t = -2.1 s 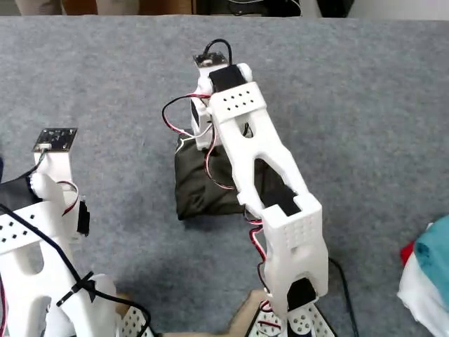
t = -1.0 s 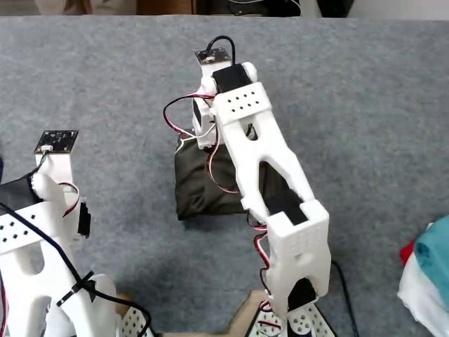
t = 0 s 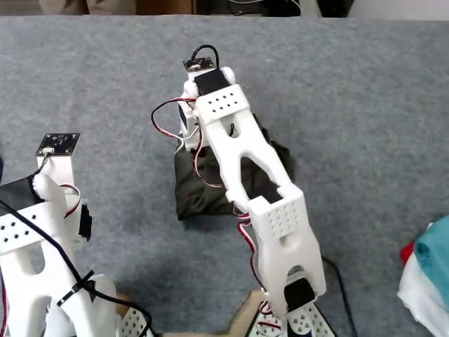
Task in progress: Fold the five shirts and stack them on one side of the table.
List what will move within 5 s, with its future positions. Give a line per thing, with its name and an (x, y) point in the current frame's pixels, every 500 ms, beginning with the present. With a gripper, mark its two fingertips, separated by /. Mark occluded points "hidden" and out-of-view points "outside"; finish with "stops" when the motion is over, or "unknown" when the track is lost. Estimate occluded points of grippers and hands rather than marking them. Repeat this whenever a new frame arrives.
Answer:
left gripper: (77, 234)/(72, 234) (77, 234)/(72, 234) (77, 234)/(72, 234) (77, 234)/(72, 234) (87, 218)/(79, 219) (177, 197)/(170, 196) (194, 198)/(187, 196) (173, 160)/(166, 159) (188, 160)/(181, 159) (199, 157)/(193, 156) (193, 145)/(187, 144)
right gripper: (206, 156)/(212, 154) (229, 164)/(235, 163) (253, 172)/(259, 171) (270, 184)/(276, 183) (282, 175)/(289, 174) (251, 128)/(258, 126) (267, 135)/(273, 134) (276, 118)/(283, 117) (282, 161)/(289, 161) (288, 196)/(295, 195) (279, 193)/(286, 192)

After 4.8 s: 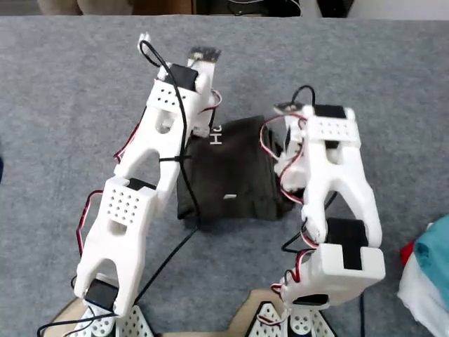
left gripper: (198, 146)/(192, 145) (187, 145)/(181, 144) (188, 148)/(182, 147) (186, 146)/(180, 145) (188, 147)/(182, 146) (195, 176)/(189, 174) (192, 212)/(186, 210) (192, 184)/(186, 183) (194, 150)/(187, 149) (200, 146)/(194, 145) (200, 144)/(194, 143)
right gripper: (292, 195)/(299, 194) (261, 190)/(268, 189) (264, 192)/(271, 191) (278, 192)/(285, 192) (278, 164)/(285, 163) (272, 136)/(279, 134) (271, 137)/(278, 135) (280, 125)/(287, 123) (291, 125)/(298, 123) (283, 194)/(290, 192) (291, 197)/(298, 195)

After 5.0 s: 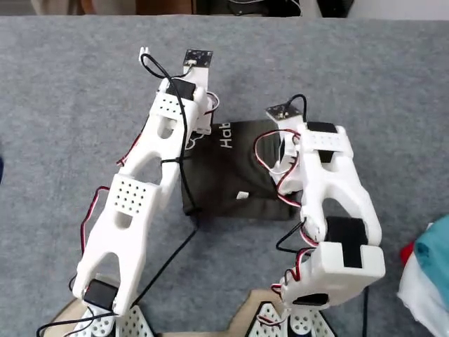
dark olive shirt with white print: (239, 171) (237, 172) (237, 172) (237, 172) (237, 172) (237, 172) (237, 172) (237, 172) (243, 168) (262, 154) (274, 148)
left gripper: (200, 144)/(194, 143) (201, 141)/(195, 140) (186, 151)/(179, 150) (169, 154)/(162, 153) (158, 154)/(151, 153) (157, 155)/(150, 154) (154, 155)/(147, 153) (149, 153)/(142, 152) stops
right gripper: (291, 197)/(298, 195) (297, 179)/(304, 177) (292, 200)/(307, 199) (290, 209)/(310, 208) (289, 202)/(314, 201) (285, 191)/(315, 190) (277, 193)/(308, 193) (276, 197)/(296, 197) (290, 185)/(299, 185) (313, 160)/(321, 160) (321, 147)/(335, 151)

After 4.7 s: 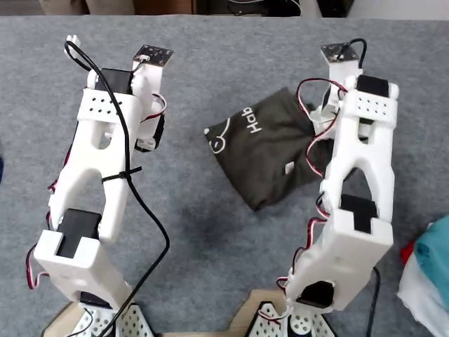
dark olive shirt with white print: (272, 147) (275, 148) (276, 150) (276, 150) (276, 150) (276, 150) (276, 150) (276, 150) (276, 150) (276, 150) (317, 153)
left gripper: (147, 153)/(140, 152) (145, 153)/(138, 152) (136, 153)/(129, 152) (118, 152)/(111, 151) (118, 152)/(111, 151) (118, 152)/(111, 151) (118, 152)/(111, 151) (112, 152)/(105, 151) (107, 152)/(100, 151) stops
right gripper: (323, 149)/(332, 149) (320, 146)/(337, 152) (311, 147)/(335, 158) (304, 152)/(328, 164) (307, 152)/(323, 161) (314, 132)/(331, 143) (314, 145)/(335, 161) (309, 148)/(329, 167) (303, 152)/(323, 171) (306, 152)/(317, 163) (351, 150)/(358, 157)

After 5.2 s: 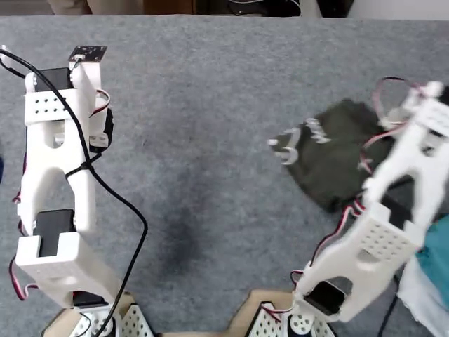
dark olive shirt with white print: (344, 156) (386, 195) (429, 234) hidden (437, 297) (432, 306) (429, 315) stops
blue shirt: (1, 169) (1, 169) (1, 169) (1, 169) (1, 169) (1, 169) (1, 169) (1, 169) (1, 169) (1, 169) (10, 170)
right gripper: (380, 148)/(387, 155) outside outside outside outside outside outside outside (345, 158)/(365, 161) (222, 153)/(237, 146) (240, 147)/(256, 142)

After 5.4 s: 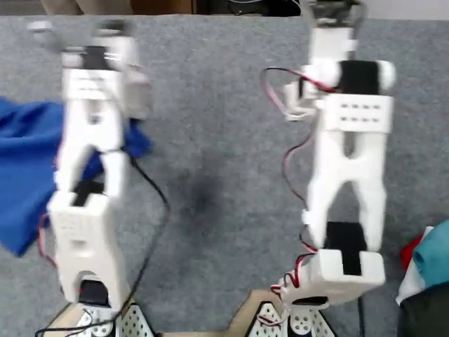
blue shirt: (46, 163) (151, 170) (151, 170) (151, 170) (151, 170) (160, 165) (214, 126) (291, 116) (153, 170) (151, 183) (149, 188)
left gripper: (141, 128)/(134, 128) (229, 157)/(205, 154) (120, 167)/(91, 174) (85, 198)/(55, 209) (91, 221)/(71, 232) (81, 206)/(65, 211) (96, 180)/(81, 185) (70, 196)/(56, 198) (42, 206)/(29, 209) (63, 206)/(41, 216) (84, 214)/(60, 229)
right gripper: (313, 124)/(334, 125) (345, 136)/(366, 140) (224, 128)/(247, 122) (151, 123)/(177, 116) (162, 145)/(175, 142) (189, 100)/(196, 98) (264, 25)/(274, 23) (337, 18)/(347, 16) (147, 133)/(158, 125) (175, 95)/(213, 57) (210, 132)/(248, 62)

